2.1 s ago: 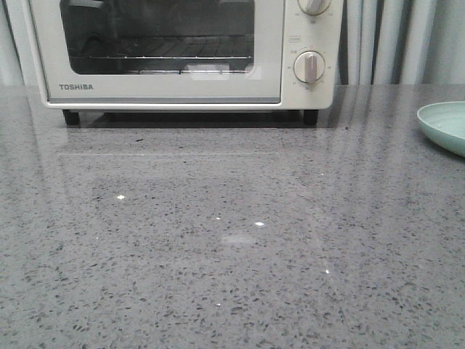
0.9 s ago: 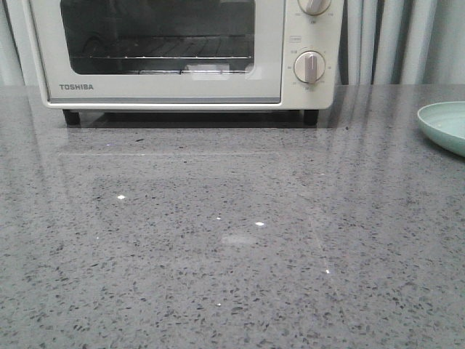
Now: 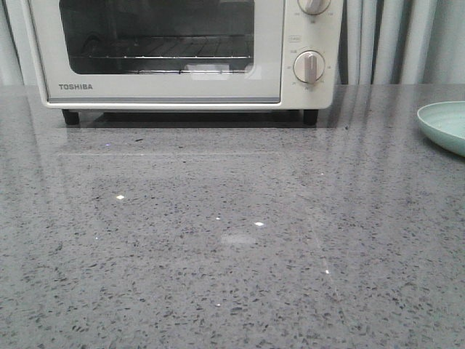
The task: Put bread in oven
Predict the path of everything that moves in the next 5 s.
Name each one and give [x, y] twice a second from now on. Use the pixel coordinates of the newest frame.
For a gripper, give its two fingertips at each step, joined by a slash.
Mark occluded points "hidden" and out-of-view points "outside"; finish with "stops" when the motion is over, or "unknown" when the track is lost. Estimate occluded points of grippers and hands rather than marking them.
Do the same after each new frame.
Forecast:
oven door with glass window: [158, 41] [158, 41] [158, 41] [158, 41] [158, 41] [158, 41] [158, 41] [152, 55] [146, 131] stops

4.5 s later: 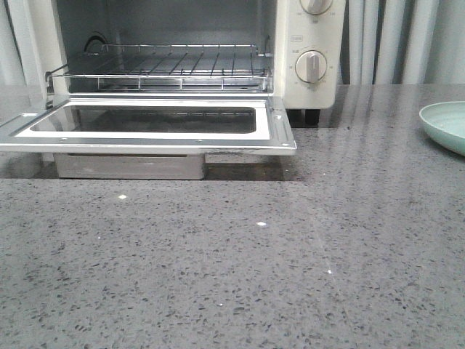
black robot gripper: outside outside outside outside outside outside outside outside outside [166, 23]/[180, 17] [167, 35]/[181, 27]

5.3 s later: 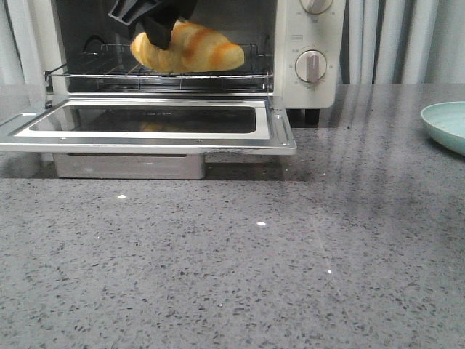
black robot gripper: [164, 48]/[181, 38] [159, 55]/[190, 15] [155, 31]/[191, 4] outside outside outside outside outside outside outside outside

